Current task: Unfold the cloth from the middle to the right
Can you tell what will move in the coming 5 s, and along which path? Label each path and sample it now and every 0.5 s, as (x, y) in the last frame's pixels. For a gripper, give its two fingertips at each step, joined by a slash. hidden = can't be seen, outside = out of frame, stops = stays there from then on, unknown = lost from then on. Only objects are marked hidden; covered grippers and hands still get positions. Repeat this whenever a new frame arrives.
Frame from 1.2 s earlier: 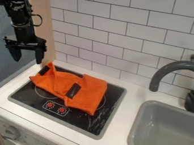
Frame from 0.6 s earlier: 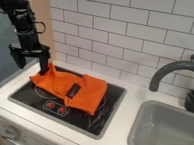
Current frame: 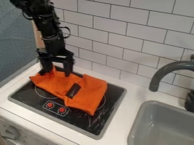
orange cloth: (72, 88) (72, 88) (72, 88) (72, 88) (72, 88) (72, 88) (74, 88) (76, 89) (78, 90) (80, 91) (82, 92)
black robot gripper: (48, 73)/(67, 77) (59, 78)/(77, 84) (62, 84)/(80, 90) (66, 89)/(80, 93) (71, 91)/(79, 94) (76, 93)/(80, 94) (82, 90)/(87, 91) (89, 87)/(93, 88) (107, 94)/(111, 96) (120, 105)/(124, 107) (126, 114)/(130, 116)

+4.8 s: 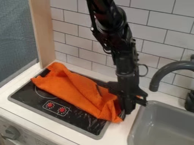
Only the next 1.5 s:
orange cloth: (81, 92) (84, 93) (86, 95) (87, 95)
black robot gripper: (124, 113)/(129, 114) (126, 114)/(133, 117) (123, 110)/(139, 118) (119, 92)/(139, 102)

